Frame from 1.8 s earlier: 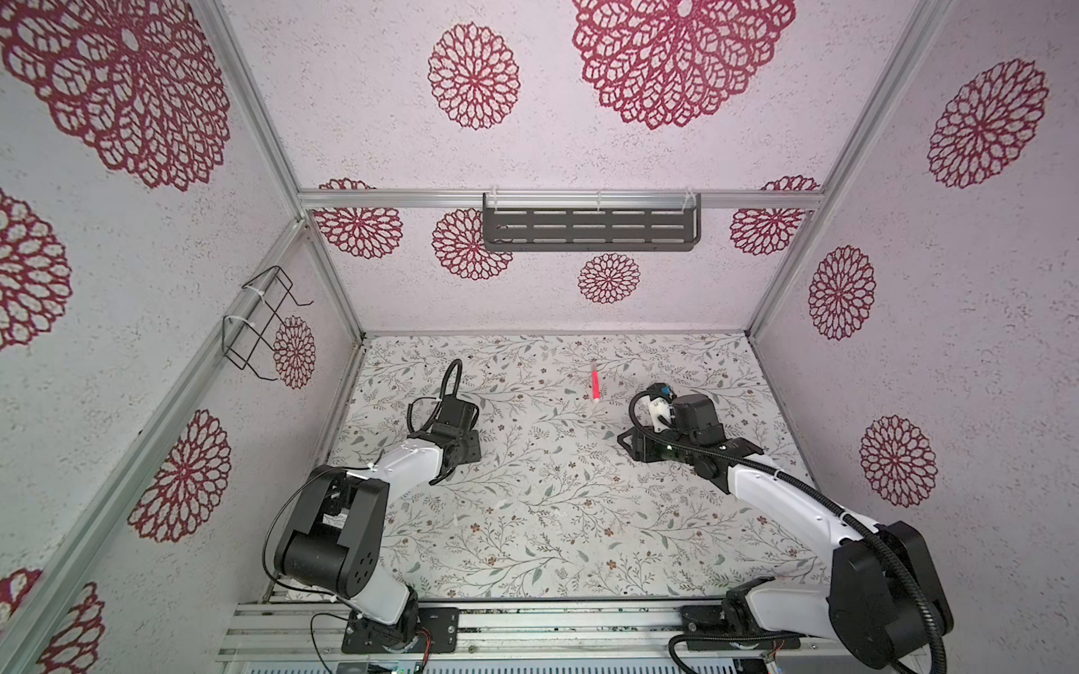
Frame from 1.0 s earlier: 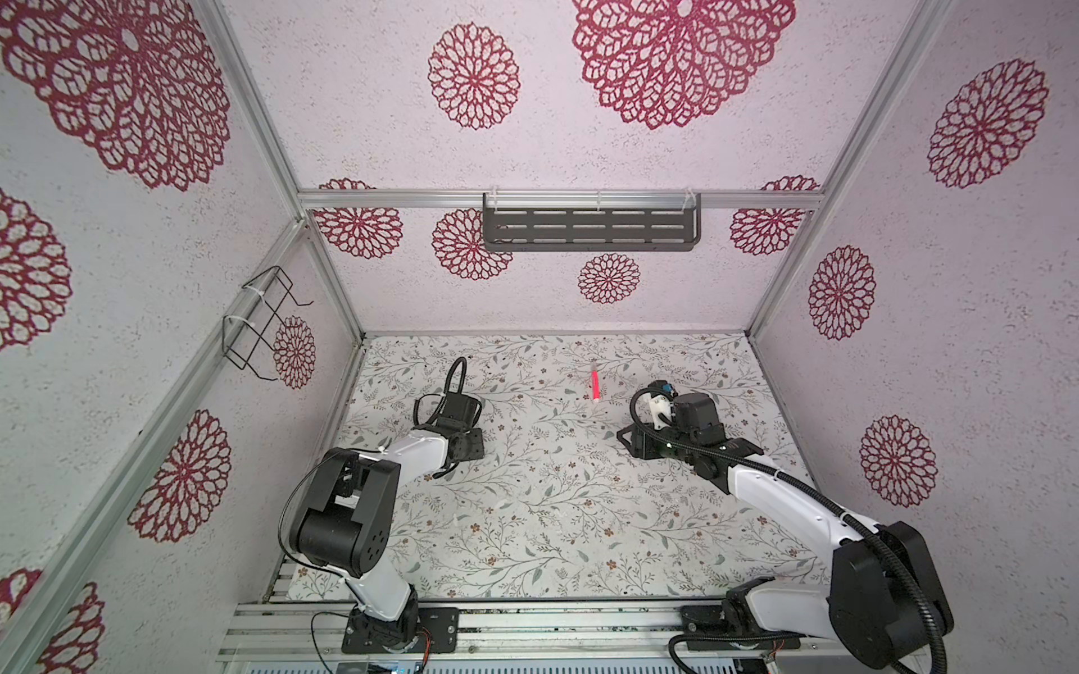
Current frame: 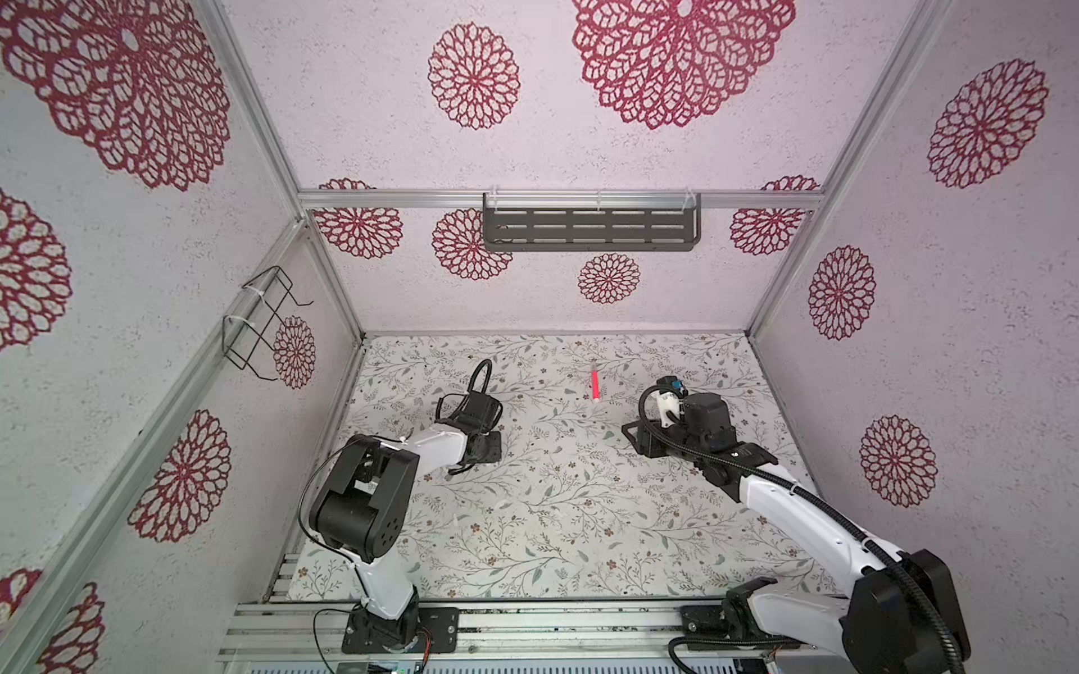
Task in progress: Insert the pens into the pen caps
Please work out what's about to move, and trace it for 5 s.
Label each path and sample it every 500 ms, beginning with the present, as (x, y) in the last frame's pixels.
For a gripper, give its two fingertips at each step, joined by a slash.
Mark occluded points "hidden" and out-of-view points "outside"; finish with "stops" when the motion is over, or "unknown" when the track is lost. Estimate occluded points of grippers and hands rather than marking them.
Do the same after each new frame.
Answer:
blue pen: hidden hidden hidden hidden (541, 438) (559, 444) (561, 449) (561, 447) (559, 444) (547, 436) (539, 436)
robot's left gripper: (480, 452)/(492, 452) (490, 461)/(496, 461) (495, 464)/(505, 464) (504, 472)/(510, 473) (542, 457)/(547, 458) (555, 458)/(559, 460) (559, 463)/(563, 464) (559, 457)/(572, 462) (563, 460)/(569, 462) (551, 453)/(556, 454) (541, 454)/(547, 456)
robot's right gripper: (623, 429)/(641, 427) (626, 430)/(645, 428) (626, 430)/(644, 429) (619, 430)/(636, 429) (575, 452)/(587, 450) (557, 442)/(568, 441) (556, 438)/(561, 438) (556, 438)/(558, 438) (554, 436)/(556, 435) (564, 433)/(577, 433) (635, 422)/(658, 428)

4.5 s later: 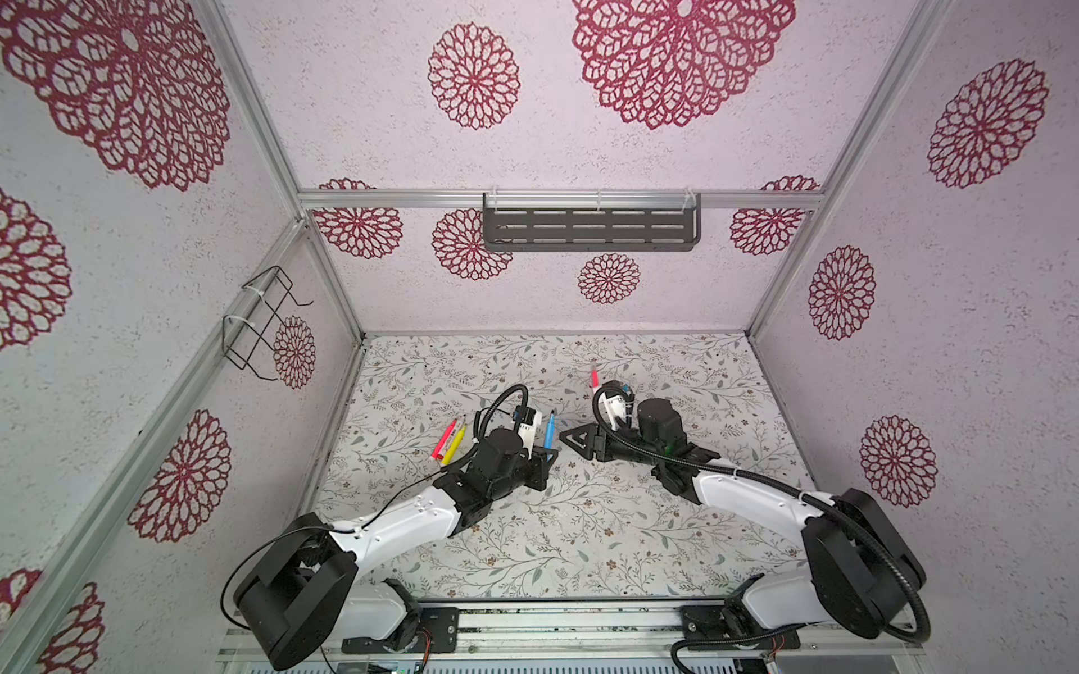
blue pen: (548, 436) (539, 436) (531, 437) (524, 438) stops
robot's left gripper: (552, 453)/(557, 455) (542, 454)/(548, 456) (533, 457)/(539, 459) (530, 454)/(536, 456) (527, 455)/(534, 457) stops
robot's right gripper: (561, 435)/(573, 435) (632, 420)/(655, 426) (648, 437)/(671, 444) (643, 442)/(664, 448) (623, 448)/(642, 452) (618, 422)/(639, 424) (614, 431)/(634, 432) (612, 435)/(631, 437) (612, 447)/(631, 448) (637, 440)/(657, 447) (652, 468)/(667, 482)

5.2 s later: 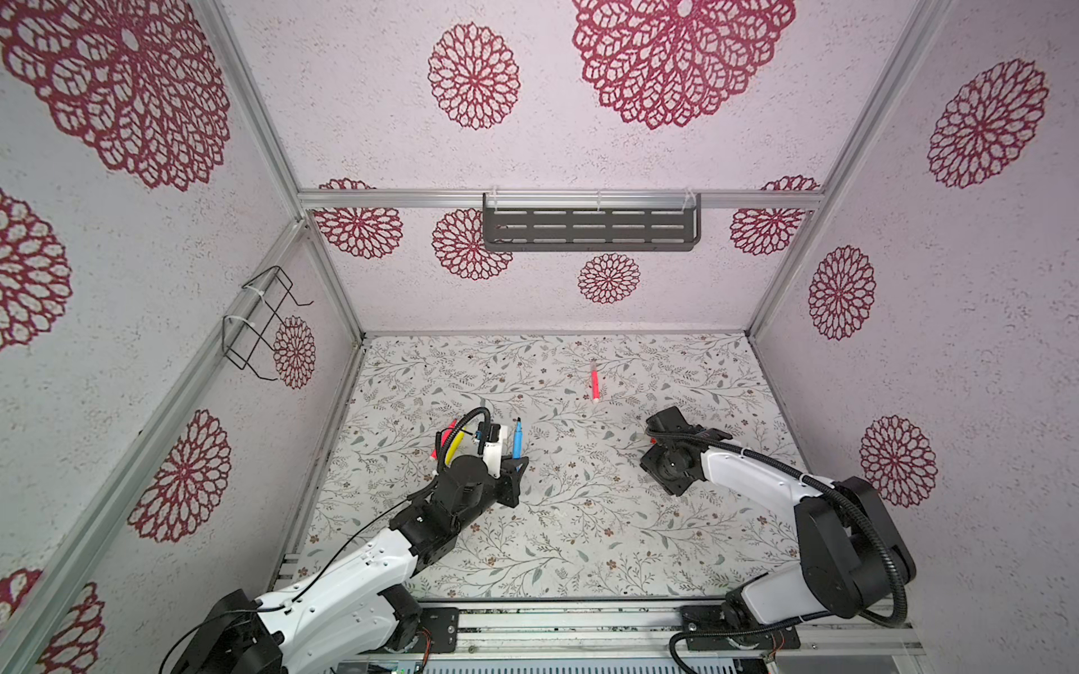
blue pen: (518, 443) (516, 441) (513, 441) (515, 441) (537, 445) (555, 448) (567, 447) stops
clear pen cap: hidden hidden hidden hidden hidden (603, 399) (587, 396) (579, 402) (572, 408) (570, 414) (568, 421)
robot's left gripper: (520, 459)/(526, 460) (519, 457)/(525, 458) (516, 454)/(522, 455) (515, 455)/(521, 456) (524, 456)/(530, 458) (568, 465)/(573, 468) stops
robot's right gripper: (649, 467)/(663, 481) (645, 468)/(659, 481) (650, 474)/(659, 482) (654, 473)/(659, 476) (631, 406)/(636, 406) (602, 395)/(604, 393) (588, 394)/(589, 392) (577, 404)/(578, 402) (572, 407)/(573, 405) (570, 410)/(571, 408) (567, 420)/(568, 418)

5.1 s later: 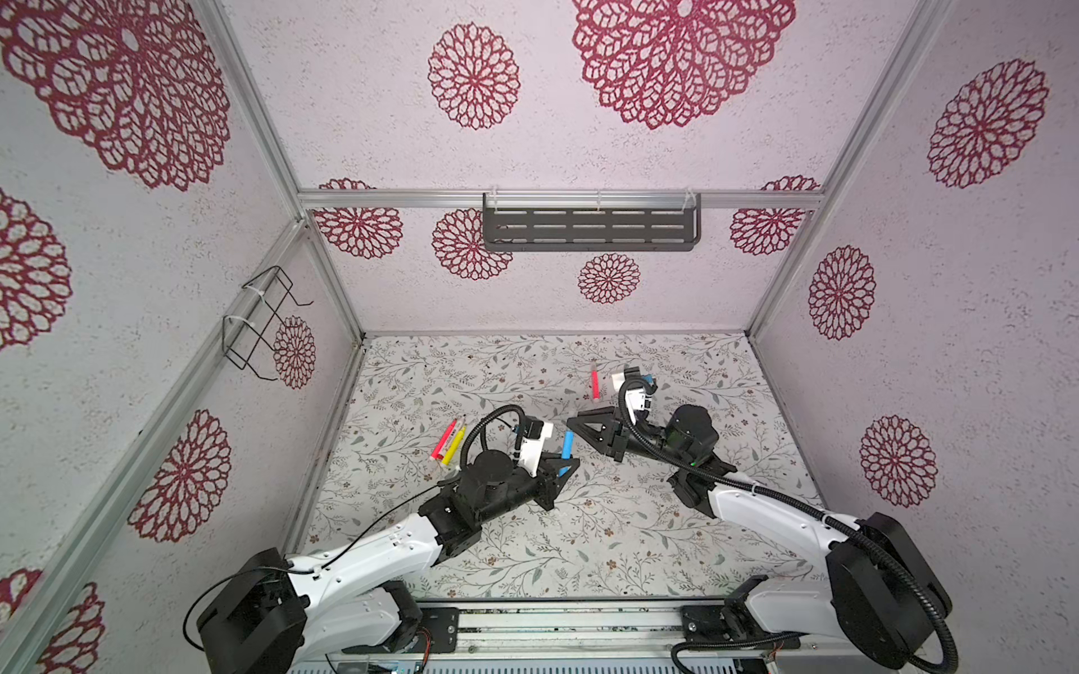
blue pen: (566, 450) (565, 446) (566, 447) (566, 448) (566, 450) (558, 462) (552, 466) (549, 455) (546, 443) stops
clear pen cap: (568, 421) (569, 416) (569, 413) (568, 414) (568, 416) (563, 430) (558, 436) (553, 425) (547, 415) stops
robot's left gripper: (573, 459)/(578, 463) (572, 454)/(578, 458) (574, 456)/(579, 460) (574, 457)/(579, 461) (572, 459)/(578, 463) (562, 469)/(566, 472) (558, 482)/(563, 485) (559, 481)/(563, 483) (553, 449)/(558, 451) stops
robot's right gripper: (567, 422)/(569, 418) (580, 410)/(585, 402) (567, 401)/(571, 395) (564, 407)/(566, 403) (563, 410)/(565, 408) (556, 426)/(558, 424) (558, 439)/(561, 438) (555, 435)/(558, 433) (560, 427)/(571, 419) (546, 434)/(555, 429) (541, 438)/(544, 436)

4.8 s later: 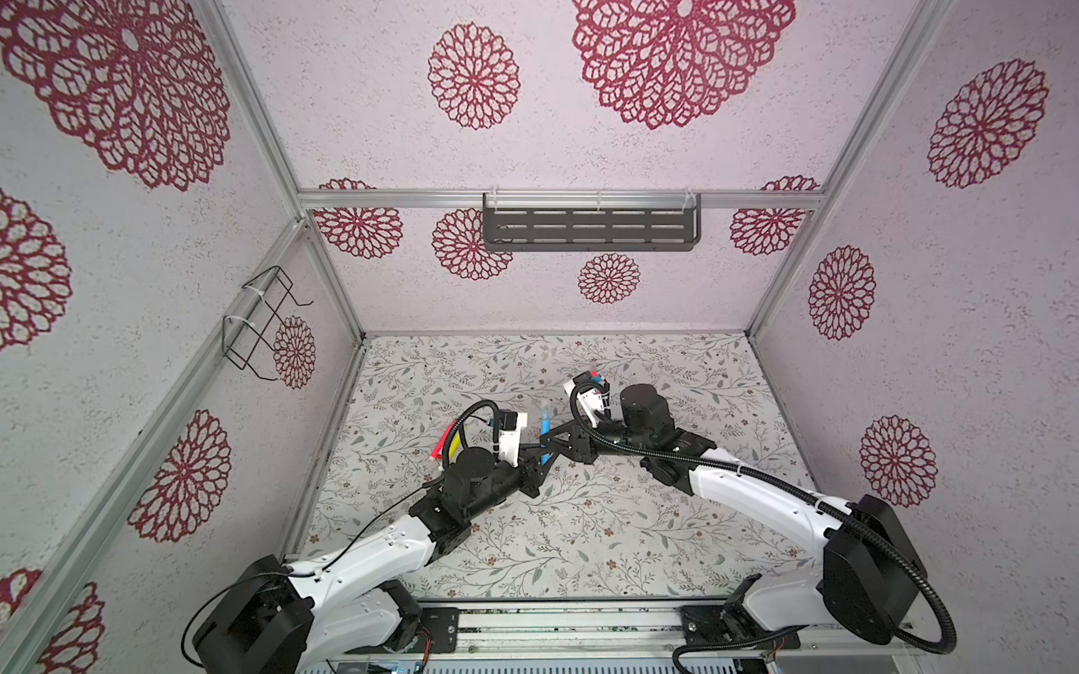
blue pen: (545, 438) (548, 435) (571, 418) (595, 402) (613, 389) stops
clear pen cap: (545, 409) (548, 408) hidden hidden hidden hidden hidden (604, 366) stops
robot's left gripper: (555, 448)/(560, 450) (550, 445)/(567, 452) (511, 443)/(538, 446) (495, 449)/(523, 450) (490, 449)/(519, 451) (488, 447)/(516, 448) (460, 445)/(490, 440) (439, 444)/(466, 436) (429, 436)/(445, 430) (438, 433)/(451, 428) (445, 433)/(456, 429)
robot's right gripper: (541, 438)/(545, 435) (544, 436)/(546, 434) (585, 395)/(589, 394) (615, 391)/(620, 391) (609, 377)/(614, 377) (602, 379)/(612, 380) (609, 373)/(621, 374) (623, 389)/(639, 390) (629, 421)/(644, 420) stops

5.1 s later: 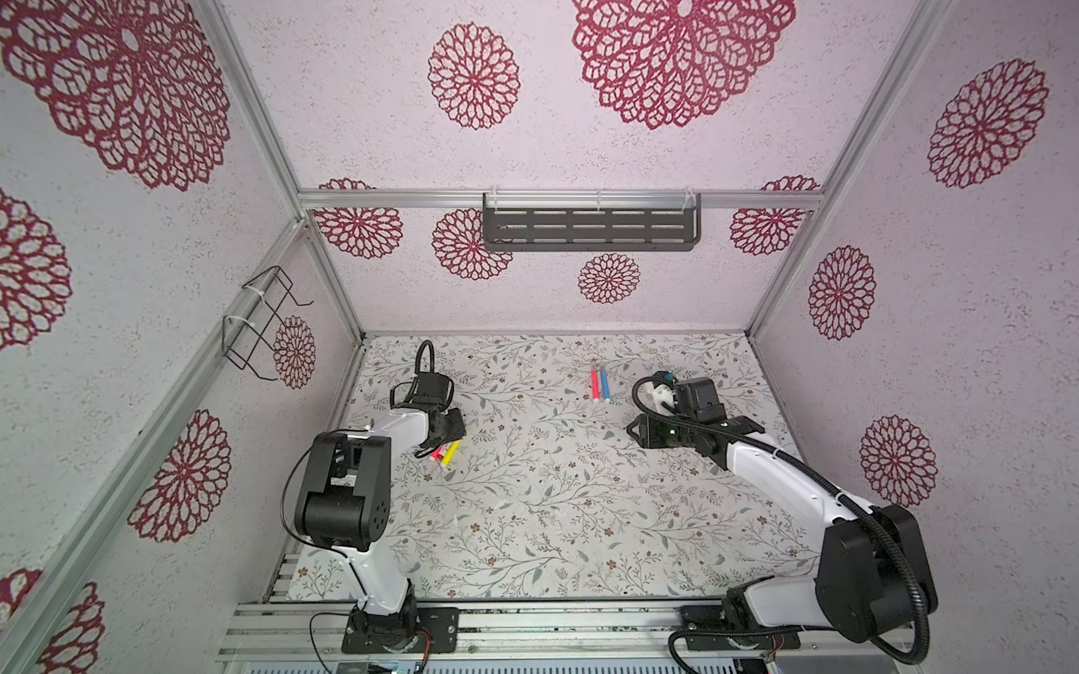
yellow pen: (454, 447) (454, 448) (455, 449) (463, 451) (487, 456) (527, 455) (556, 453) (564, 458) stops
robot's left gripper: (446, 434)/(457, 431) (451, 437)/(463, 434) (451, 447)/(464, 445) (462, 450)/(473, 448) (481, 447)/(486, 446) (532, 444)/(537, 445) (560, 449)/(565, 451) (567, 454)/(572, 456) stops
robot's right gripper: (628, 429)/(643, 429) (630, 431)/(645, 430) (631, 432)/(646, 431) (631, 431)/(646, 431) (631, 431)/(646, 431) (601, 446)/(613, 446) (571, 442)/(579, 442) (566, 439)/(573, 440) stops

